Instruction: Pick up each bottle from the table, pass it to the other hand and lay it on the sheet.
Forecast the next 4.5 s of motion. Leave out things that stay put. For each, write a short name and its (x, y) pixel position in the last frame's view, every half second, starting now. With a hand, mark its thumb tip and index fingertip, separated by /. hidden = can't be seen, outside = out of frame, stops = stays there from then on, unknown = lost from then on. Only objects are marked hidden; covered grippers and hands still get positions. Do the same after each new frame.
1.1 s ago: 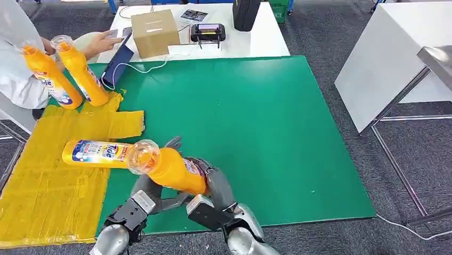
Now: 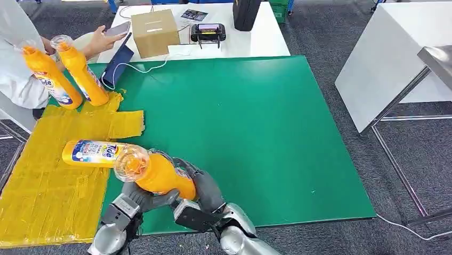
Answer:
orange detergent bottle: (157, 175) (160, 169) (130, 165) (105, 163) (105, 159) (108, 154) (105, 154) (102, 155) (100, 156) (97, 158)
orange detergent bottle: (106, 154) (106, 154) (108, 148) (111, 140) (113, 134) (117, 125) (117, 117) (113, 122) (112, 125) (109, 127)
left robot hand: (177, 192)/(167, 153) (172, 187)/(167, 150) (145, 178)/(145, 148) (122, 174)/(121, 147) (121, 174)/(121, 143) (121, 173)/(127, 138) (135, 182)/(124, 142) (134, 197)/(95, 155) (135, 215)/(117, 178) (153, 220)/(143, 184)
right robot hand: (172, 201)/(173, 159) (197, 197)/(222, 147) (221, 183)/(255, 138) (234, 175)/(273, 132) (235, 175)/(274, 133) (236, 176)/(274, 134) (237, 182)/(275, 139) (248, 200)/(286, 158) (251, 212)/(290, 168) (247, 216)/(285, 169)
human hand on the left: (59, 46)/(69, 54) (59, 46)/(69, 54) (60, 48)/(70, 56) (63, 51)/(73, 58) (64, 52)/(73, 59) (65, 51)/(73, 60) (60, 49)/(69, 58) (53, 45)/(60, 55) stops
human hand on the right: (104, 26)/(126, 35) (106, 28)/(123, 34) (108, 32)/(123, 35) (112, 38)/(125, 39) (113, 41)/(127, 42) (113, 42)/(129, 46) (106, 47)/(121, 50) outside (78, 109)/(78, 127) (95, 117)/(93, 139)

